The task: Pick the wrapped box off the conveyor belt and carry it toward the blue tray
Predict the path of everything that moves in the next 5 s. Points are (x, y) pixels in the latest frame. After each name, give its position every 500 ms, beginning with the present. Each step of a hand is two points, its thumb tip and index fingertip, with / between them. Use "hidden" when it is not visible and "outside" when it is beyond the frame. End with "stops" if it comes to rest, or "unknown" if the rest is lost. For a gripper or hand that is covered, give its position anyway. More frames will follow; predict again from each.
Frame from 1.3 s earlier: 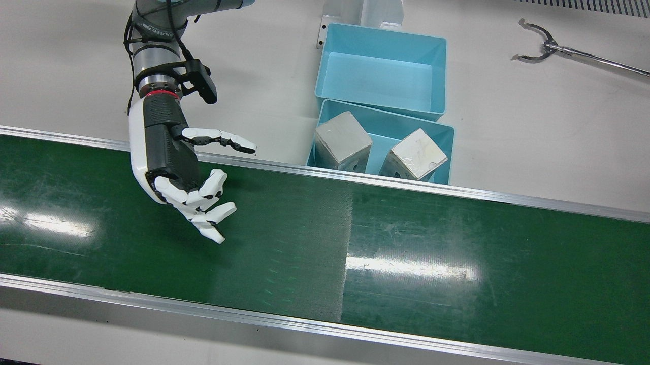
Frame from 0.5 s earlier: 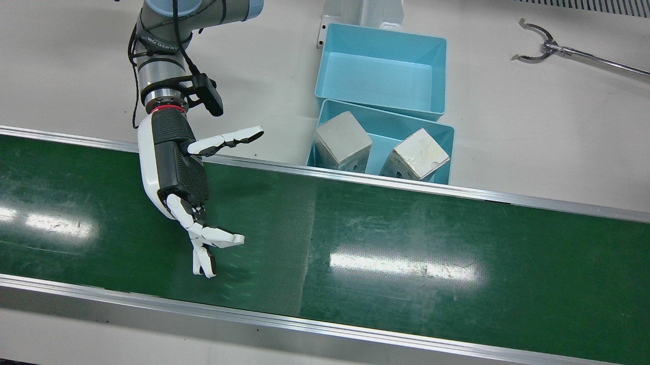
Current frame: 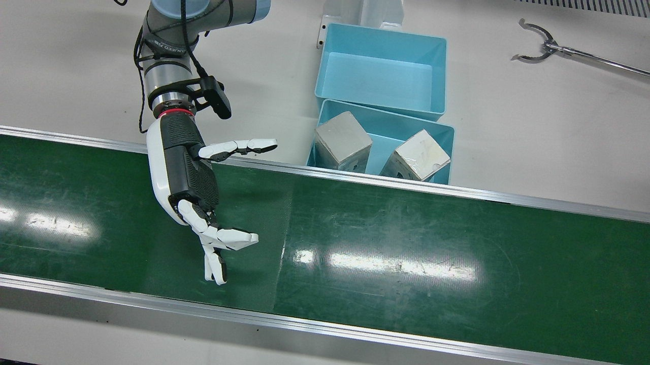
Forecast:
large plastic-wrapped white box: hidden hidden hidden hidden hidden hidden (646, 267) (630, 262) (614, 257) (595, 253) (574, 249)
white five-fingered robot hand: (276, 145)/(257, 238) (279, 145)/(260, 240) (282, 144)/(264, 242) (284, 143)/(268, 244) (285, 138)/(271, 250) (286, 133)/(275, 256) (288, 128)/(279, 263) (299, 136)/(287, 260) (310, 144)/(295, 258) (316, 147)/(300, 261) (318, 144)/(302, 268)

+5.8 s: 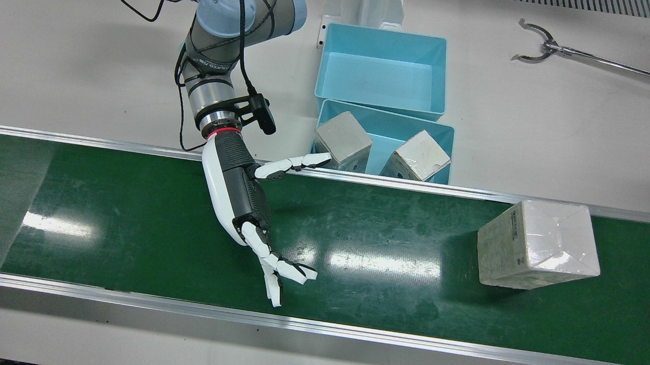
large plastic-wrapped white box: (537, 244) (511, 241) (485, 237) (459, 234) (433, 230) (407, 226) (381, 222) (355, 219) (356, 182) (358, 145) (379, 101)
white five-fingered robot hand: (330, 157)/(316, 275) (340, 153)/(328, 273) (350, 149)/(340, 271) (358, 146)/(350, 270) (357, 152)/(346, 274) (356, 158)/(342, 277) (357, 159)/(344, 274) (357, 159)/(346, 271) (347, 131)/(348, 223) (336, 103)/(349, 175) (350, 66)/(373, 123)

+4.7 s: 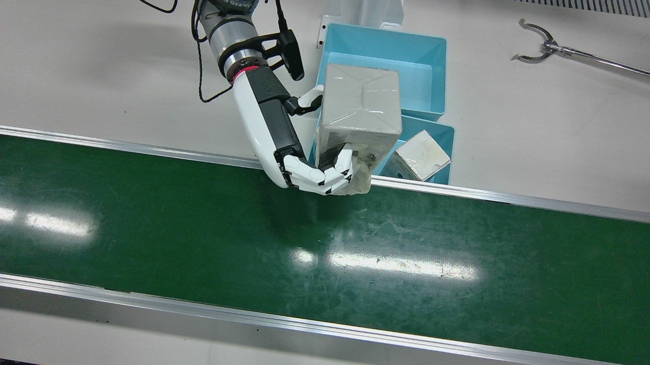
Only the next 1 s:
large plastic-wrapped white box: (359, 127) (399, 76) (380, 79)
white five-fingered robot hand: (330, 89)/(349, 151) (368, 44)/(396, 95) (358, 49)/(380, 108)

